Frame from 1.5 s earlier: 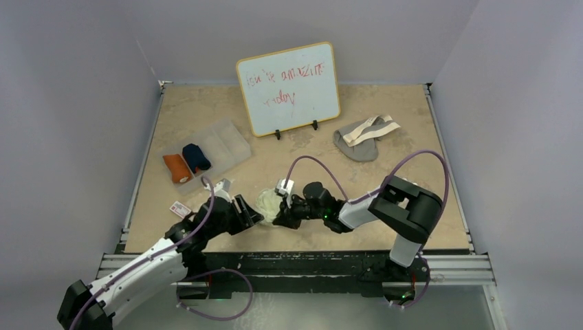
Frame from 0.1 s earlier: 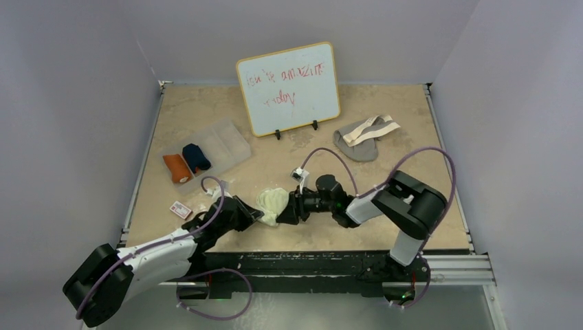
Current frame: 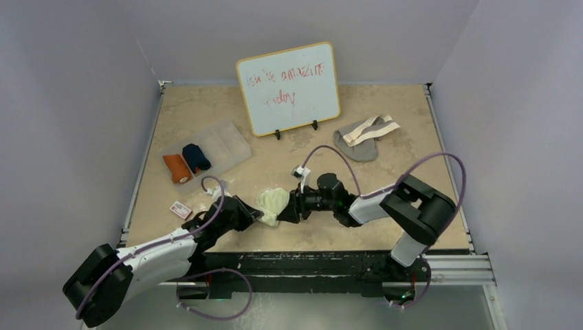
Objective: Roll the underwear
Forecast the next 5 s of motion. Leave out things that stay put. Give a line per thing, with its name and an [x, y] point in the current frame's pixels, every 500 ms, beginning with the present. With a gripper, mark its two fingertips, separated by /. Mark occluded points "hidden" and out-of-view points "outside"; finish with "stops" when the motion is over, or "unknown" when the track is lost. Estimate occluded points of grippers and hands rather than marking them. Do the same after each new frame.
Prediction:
robot's right gripper: [277, 217]/[282, 211] [272, 226]/[274, 213] [270, 228]/[270, 217] [270, 220]/[270, 216] [268, 219]/[268, 218] [269, 218]/[270, 218] [272, 219]/[272, 218] [274, 215]/[278, 212] [273, 216]/[277, 205] [270, 224]/[273, 212] [268, 221]/[270, 212]

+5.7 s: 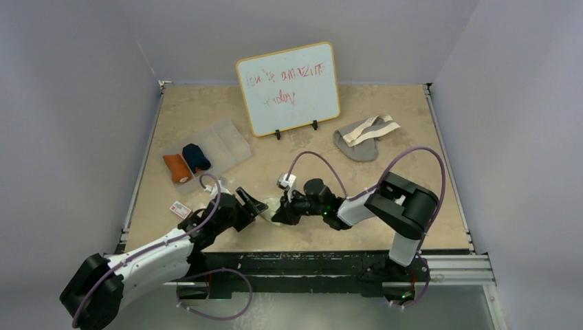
robot's left gripper: [255, 216]/[266, 206] [261, 213]/[272, 204] [272, 208]/[276, 206] [265, 210]/[266, 209] [258, 213]/[259, 212] [253, 214]/[259, 209] [250, 217]/[262, 207] [260, 211]/[268, 205] stops
robot's right gripper: [272, 218]/[273, 217] [279, 217]/[280, 216] [280, 218]/[281, 216] [280, 205]/[285, 196] [269, 228]/[271, 215] [268, 220]/[268, 219] [270, 215]/[270, 215] [274, 213]/[274, 213] [273, 209]/[280, 200] [268, 218]/[272, 204] [271, 218]/[272, 214]

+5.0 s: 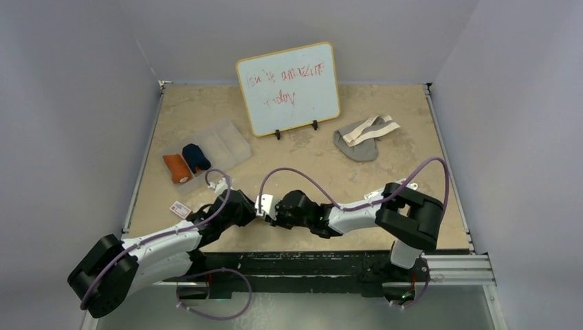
pale yellow underwear: [270, 214] [271, 211] [275, 214] [277, 214] [275, 214] [273, 208] [272, 207] [271, 208] [257, 186] [240, 159] [224, 136]
robot's left gripper: [259, 211]/[263, 208] [256, 213]/[267, 205] [262, 210]/[270, 201] [268, 206]/[270, 204] [266, 207]/[268, 205] [260, 212]/[268, 204] [266, 213]/[273, 202] [271, 209]/[274, 203] [276, 208]/[278, 205] [258, 174]/[261, 171] [222, 138]/[225, 135]
robot's right gripper: [271, 218]/[272, 213] [272, 213]/[274, 211] [274, 216]/[275, 214] [275, 216]/[280, 209] [273, 220]/[278, 207] [277, 213]/[279, 211] [274, 213]/[276, 211] [273, 215]/[275, 214] [275, 217]/[280, 213] [291, 202]/[302, 194] [297, 213]/[309, 204]

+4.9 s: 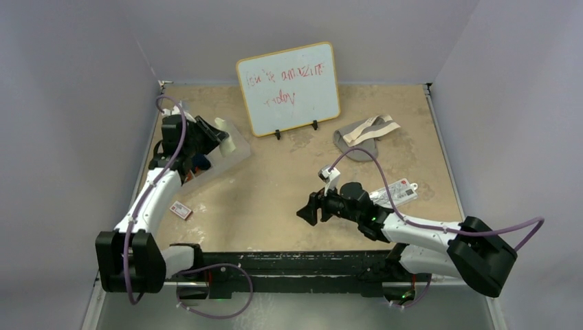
pale yellow underwear: [225, 136] [220, 140] [218, 143] [216, 145] stops
gray underwear with cream waistband: [363, 138] [363, 138] [363, 138] [363, 138] [363, 138] [363, 138] [363, 138] [363, 138] [363, 138] [335, 150] [306, 163]
robot's left gripper: [224, 138]/[227, 134] [217, 141]/[220, 138] [217, 143]/[219, 139] [213, 144]/[216, 140] [211, 146]/[214, 142] [209, 149]/[215, 141] [202, 137]/[212, 124] [212, 167]/[226, 158] [220, 176]/[233, 167] stops
robot's right gripper: [297, 212]/[309, 203] [298, 213]/[311, 200] [303, 212]/[318, 198] [305, 211]/[320, 197] [305, 211]/[321, 197] [306, 212]/[321, 197] [307, 181]/[329, 169] [354, 128]/[375, 133] [342, 136]/[356, 141] [346, 125]/[346, 125] [318, 98]/[318, 98]

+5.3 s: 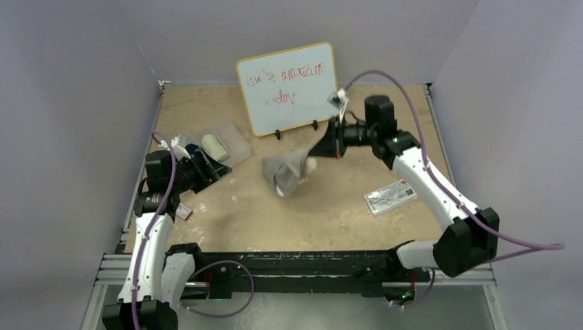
gray underwear with cream waistband: [288, 170] [293, 218] [293, 218] [293, 218] [287, 213] [287, 209] [294, 207] [297, 205] stops
robot's left gripper: [217, 177]/[230, 168] [237, 177]/[250, 172] [300, 166]/[316, 174] [305, 185]/[317, 195] [294, 182]/[295, 182] [249, 198]/[262, 193] [246, 195]/[265, 188] [245, 197]/[265, 191] [254, 173]/[274, 170] [259, 175]/[273, 172] [261, 180]/[268, 178]
robot's right gripper: [307, 153]/[307, 153] [323, 227]/[335, 226] [328, 235]/[342, 240] [323, 245]/[335, 250] [327, 230]/[327, 230] [316, 200]/[331, 202] [319, 192]/[320, 192] [324, 166]/[333, 168] [327, 176]/[339, 179] [330, 181]/[333, 182] [330, 181]/[332, 182]

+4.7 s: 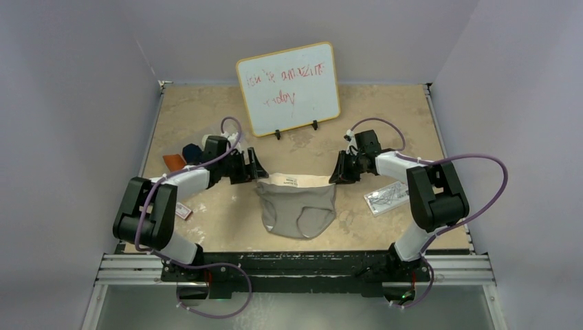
gray underwear with cream waistband: [297, 204] [296, 188] [290, 164] [286, 201] [305, 202] [307, 198] [308, 195] [302, 194] stops
robot's left gripper: [253, 178]/[268, 175] [263, 180]/[264, 179] [243, 153]/[244, 154] [241, 172]/[242, 172] [228, 172]/[249, 165] [260, 189]/[272, 186] [264, 187]/[276, 184] [257, 193]/[272, 189] [248, 197]/[266, 192] [256, 204]/[265, 200] [260, 205]/[261, 205]
robot's right gripper: [330, 181]/[333, 182] [331, 179]/[331, 179] [338, 151]/[338, 151] [332, 162]/[332, 162] [340, 151]/[354, 154] [336, 175]/[338, 176] [338, 166]/[344, 167] [341, 188]/[344, 189] [339, 185]/[343, 185] [336, 173]/[340, 172] [309, 171]/[313, 170]

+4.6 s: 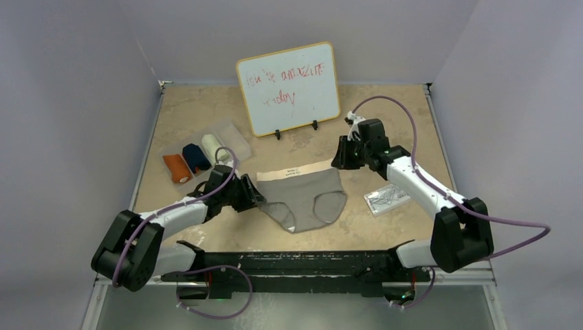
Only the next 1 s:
robot's left gripper: [257, 204]/[265, 200] [259, 207]/[260, 206] [257, 210]/[258, 209]
robot's right gripper: [332, 164]/[336, 164] [295, 170]/[300, 169] [255, 175]/[260, 173]

